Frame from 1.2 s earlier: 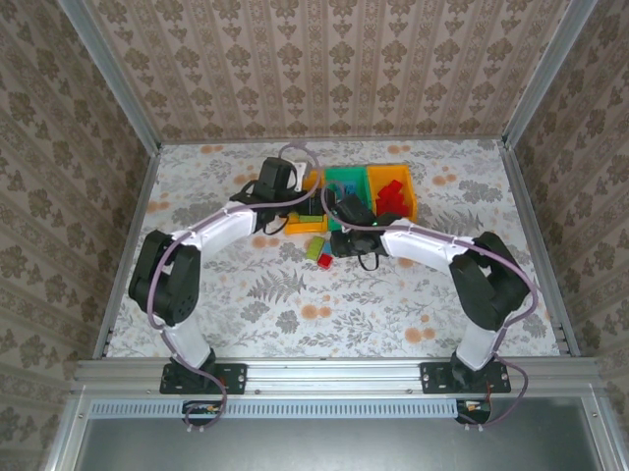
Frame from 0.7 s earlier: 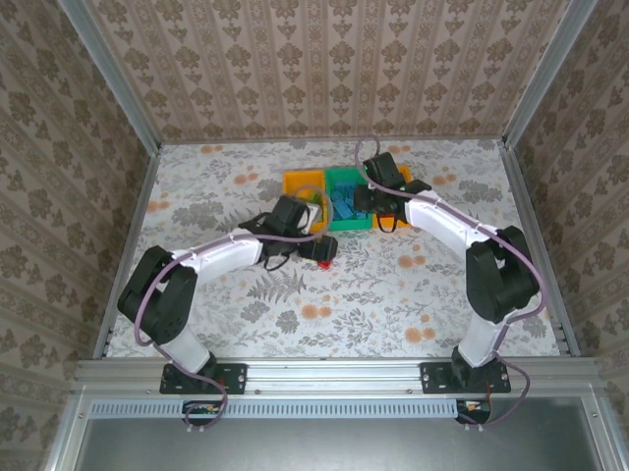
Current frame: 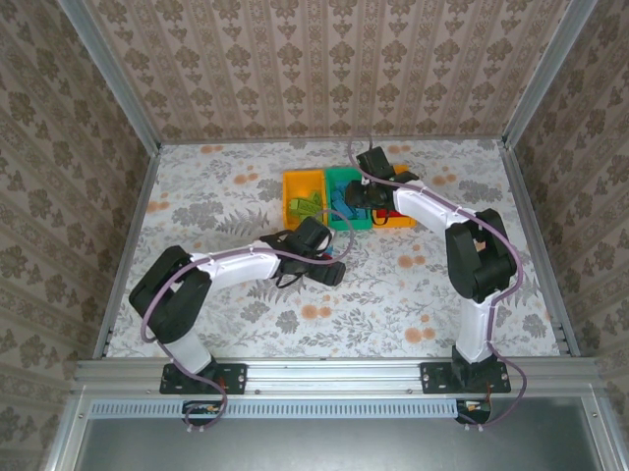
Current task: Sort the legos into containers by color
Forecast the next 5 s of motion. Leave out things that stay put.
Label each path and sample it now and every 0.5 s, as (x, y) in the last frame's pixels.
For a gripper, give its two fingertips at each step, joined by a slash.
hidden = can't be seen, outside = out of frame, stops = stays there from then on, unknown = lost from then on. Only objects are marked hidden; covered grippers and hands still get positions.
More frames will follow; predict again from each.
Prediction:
robot's left gripper: (309, 261)/(336, 273) (312, 259)/(339, 270) (318, 257)/(341, 266) (324, 262)/(336, 266) (336, 255)/(345, 258) (388, 207)/(397, 210) (377, 180)/(393, 180) (358, 187)/(384, 189) (277, 192)/(307, 188) (265, 206)/(294, 200) (264, 210)/(293, 204)
robot's right gripper: (351, 197)/(364, 199) (345, 197)/(367, 199) (345, 196)/(367, 199) (345, 196)/(368, 199) (359, 196)/(384, 200) (412, 200)/(442, 211) (411, 230)/(441, 239) (364, 245)/(391, 247) (325, 242)/(348, 241) (326, 246)/(340, 245) (333, 246)/(340, 245)

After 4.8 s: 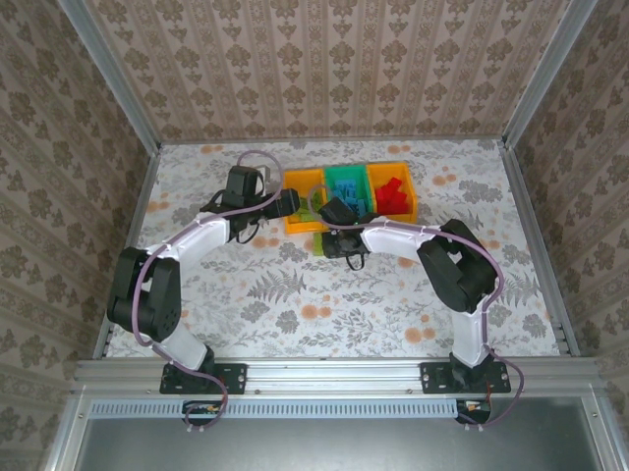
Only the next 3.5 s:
lime green lego brick: (319, 244) (319, 244) hidden hidden hidden hidden (311, 207) (311, 207)
robot's left gripper: (265, 206)/(294, 200) (271, 222)/(301, 220) (293, 243)/(323, 248) (307, 243)/(329, 248) (308, 250)/(317, 253) (295, 198)/(308, 199) (280, 195)/(312, 198) (218, 204)/(255, 208)
robot's right gripper: (330, 248)/(338, 247) (341, 221)/(348, 221) (347, 194)/(360, 195) (351, 200)/(380, 201) (369, 196)/(401, 199) (380, 206)/(414, 209) (407, 207)/(444, 209) (438, 224)/(474, 229)

